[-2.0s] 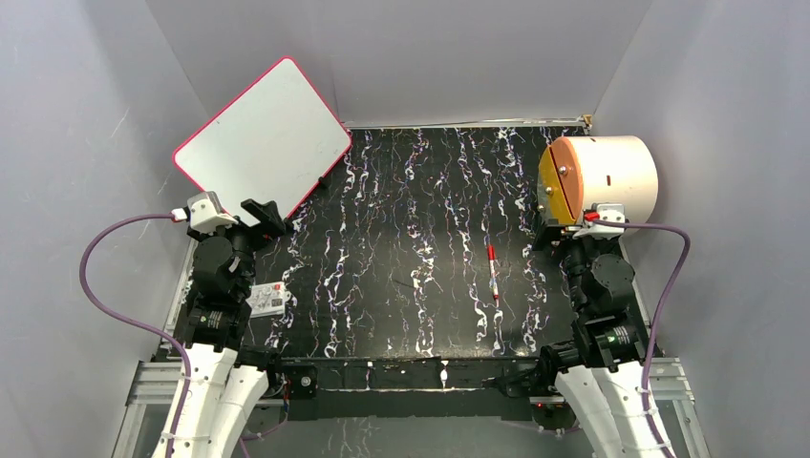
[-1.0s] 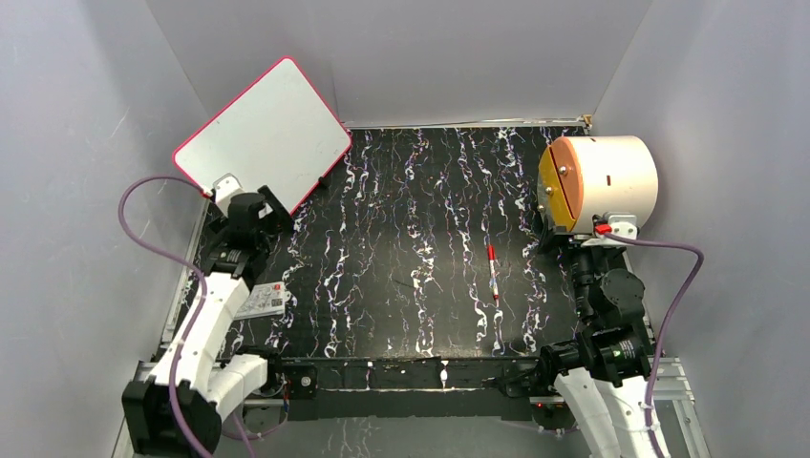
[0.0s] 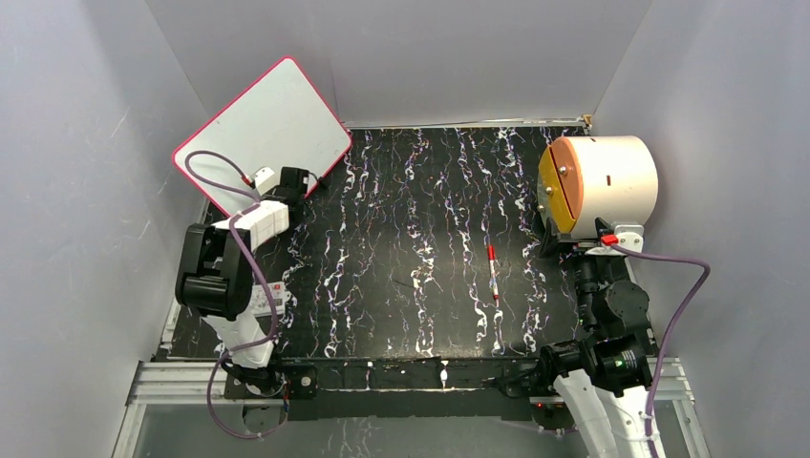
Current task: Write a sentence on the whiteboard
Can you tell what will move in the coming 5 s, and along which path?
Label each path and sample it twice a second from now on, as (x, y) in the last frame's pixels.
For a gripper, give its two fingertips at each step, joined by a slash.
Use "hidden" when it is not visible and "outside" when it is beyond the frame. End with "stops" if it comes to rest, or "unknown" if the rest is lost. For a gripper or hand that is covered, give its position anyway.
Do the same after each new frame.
red-framed whiteboard: (265, 151) (267, 146) (279, 149) (328, 164) (373, 186) (386, 201) stops
robot's left gripper: (280, 226)/(294, 215) (284, 223)/(287, 220) (291, 228)/(296, 225) (325, 245)/(329, 243) (353, 269)/(357, 267) (362, 283)/(367, 282) (367, 289)/(377, 286) (362, 294)/(391, 286) (348, 256)/(386, 260) (321, 221)/(362, 228) (304, 216)/(344, 221)
robot's right gripper: (551, 216)/(596, 217) (551, 216)/(596, 217) (548, 216)/(594, 216) (542, 217)/(587, 215) (542, 218)/(586, 216) (541, 219)/(586, 216) (541, 219)/(585, 216) (536, 218)/(579, 216) (507, 217)/(546, 213) (489, 242)/(523, 240) (482, 265)/(513, 265)

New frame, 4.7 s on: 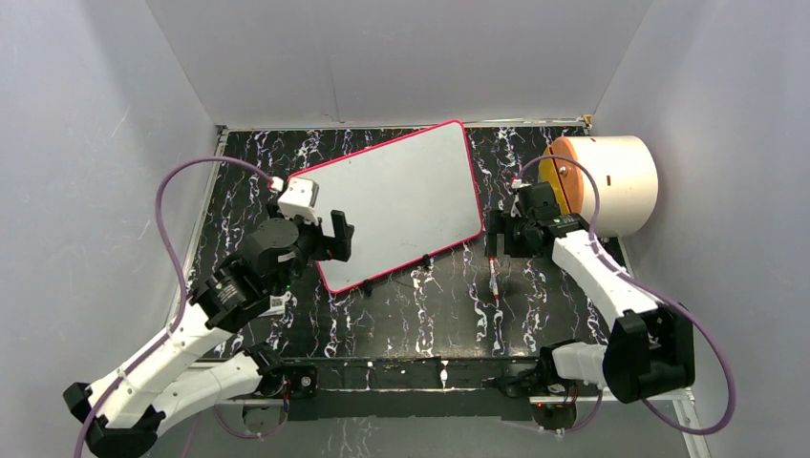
white marker pen: (494, 276) (494, 276) (491, 277) (489, 278) (456, 267) (440, 265) (423, 263) (421, 259) (419, 254) (419, 241) (423, 239)
red marker cap: (491, 253) hidden hidden hidden (446, 243) (426, 244) (406, 244) (402, 240) (399, 237) (393, 227) (396, 226)
robot's left gripper: (312, 217)/(352, 224) (303, 217)/(341, 221) (312, 216)/(346, 220) (336, 225)/(364, 228) (354, 235)/(377, 231) (388, 246)/(408, 240) (399, 241)/(410, 235) (405, 236)/(408, 235) (399, 231)/(401, 229) (394, 222)/(396, 220) (404, 218)/(404, 215)
robot's right gripper: (486, 253)/(520, 253) (483, 270)/(506, 270) (488, 273)/(495, 273) (488, 276)/(488, 276) (455, 265)/(455, 265) (423, 263)/(423, 263) (416, 259)/(416, 259) (414, 256)/(416, 254) (409, 250)/(436, 224) (420, 249)/(449, 227) (418, 236)/(436, 226)

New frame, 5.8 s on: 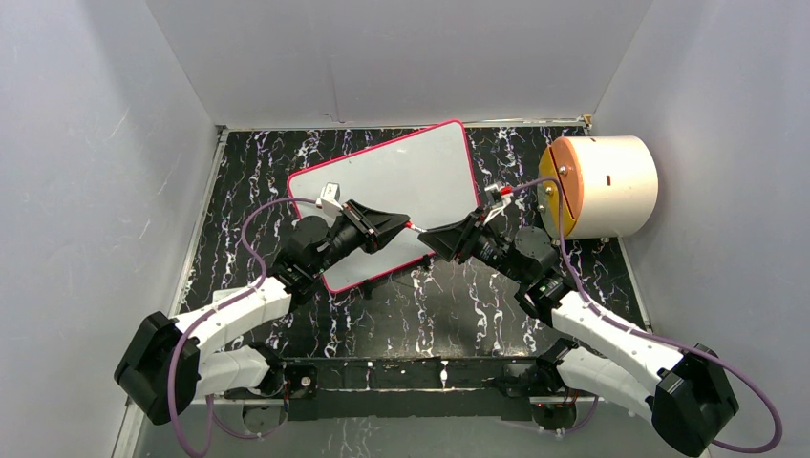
white marker pen: (430, 235) (430, 235) (433, 245) (443, 247) (455, 246) (459, 239) stops
red marker cap: (404, 224) (404, 223) (406, 231) (388, 212) (368, 189) hidden hidden (271, 227) stops
robot's left gripper: (408, 219)/(409, 216) (409, 218)/(409, 215) (409, 224)/(409, 221) (390, 210)/(390, 207) (357, 172)/(361, 171) (275, 155)/(280, 153) (245, 190)/(249, 188) (268, 232)/(272, 230) (265, 232)/(277, 227) (250, 204)/(271, 192) (263, 172)/(278, 160)
robot's right gripper: (420, 233)/(425, 230) (422, 231)/(424, 230) (426, 238)/(428, 237) (439, 251)/(440, 249) (455, 245)/(457, 243) (455, 238)/(458, 236) (453, 241)/(456, 239) (454, 240)/(457, 238) (456, 239)/(458, 237) (457, 238)/(460, 235) (450, 231)/(452, 229)

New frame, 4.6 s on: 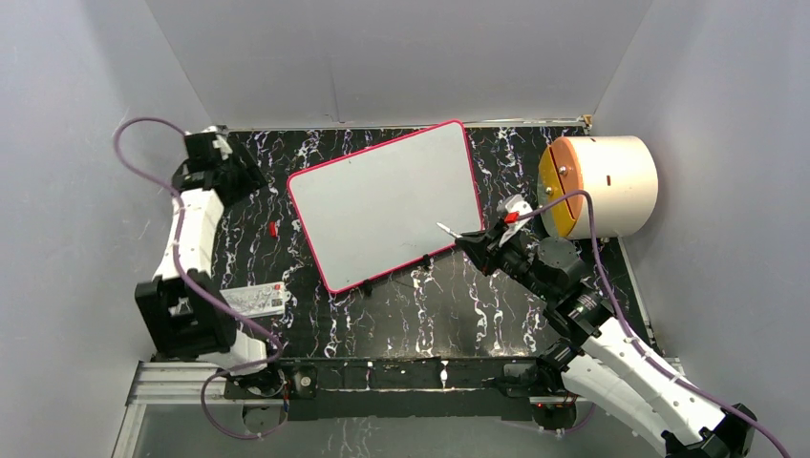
red-framed whiteboard: (390, 205) (390, 205) (390, 205) (391, 205) (400, 210) (408, 214) stops
white marker pen: (461, 238) (453, 238) (443, 239) (437, 243) (427, 244) (416, 245) (407, 245) (405, 244) hidden hidden hidden
robot's left gripper: (244, 195)/(265, 181) (269, 167)/(282, 157) (308, 171)/(313, 168) (319, 177)/(320, 177) (332, 193)/(332, 194) stops
robot's right gripper: (457, 237)/(460, 235) (448, 232)/(451, 229) (439, 237)/(442, 235) (433, 242)/(435, 239) (428, 247)/(430, 244) (411, 243)/(413, 240) (404, 242)/(406, 240) (398, 240)/(401, 238) (390, 234)/(393, 231) (377, 231)/(380, 228) (369, 230)/(372, 227)

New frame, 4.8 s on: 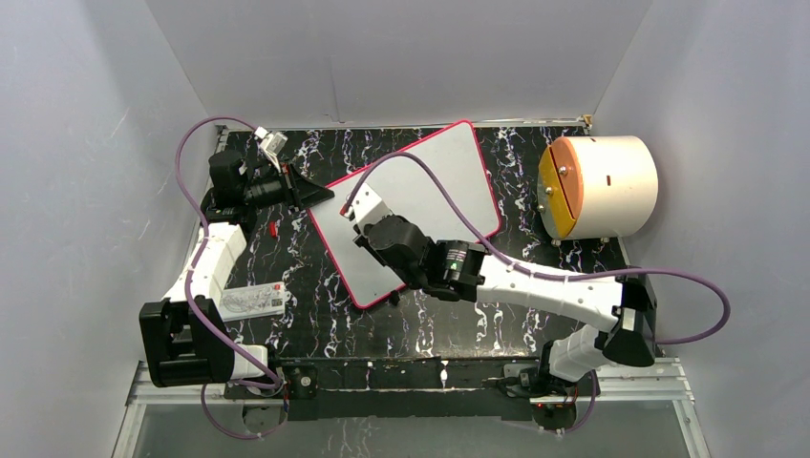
robot's right gripper: (372, 229)/(375, 226) (367, 230)/(369, 227) (362, 229)/(364, 227) (357, 227)/(359, 224) (348, 222)/(350, 219) (345, 219)/(348, 217) (343, 219)/(346, 217) (346, 227)/(348, 224) (348, 236)/(351, 233) (346, 224)/(348, 221) (345, 220)/(348, 217)

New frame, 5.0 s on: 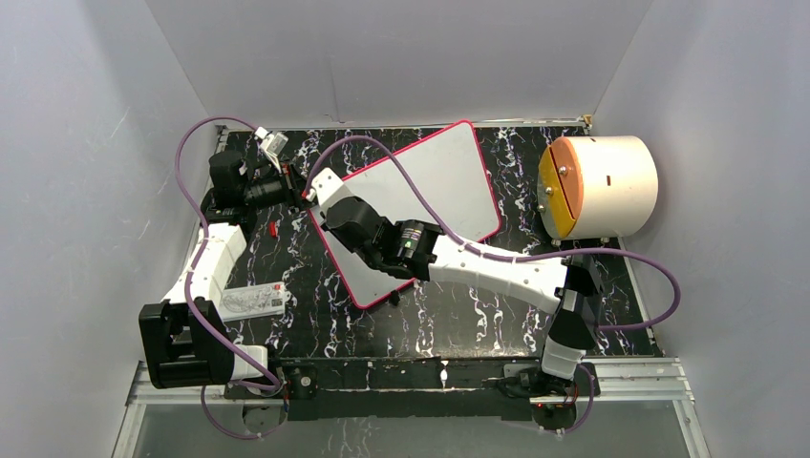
robot's right gripper: (345, 219)/(348, 217) (349, 224)/(352, 221) (355, 233)/(358, 230) (356, 233)/(359, 230) (356, 227)/(358, 224) (355, 222)/(358, 219) (356, 218)/(358, 215) (355, 216)/(358, 213) (359, 222)/(362, 219) (362, 227)/(365, 225) (364, 229)/(367, 227)

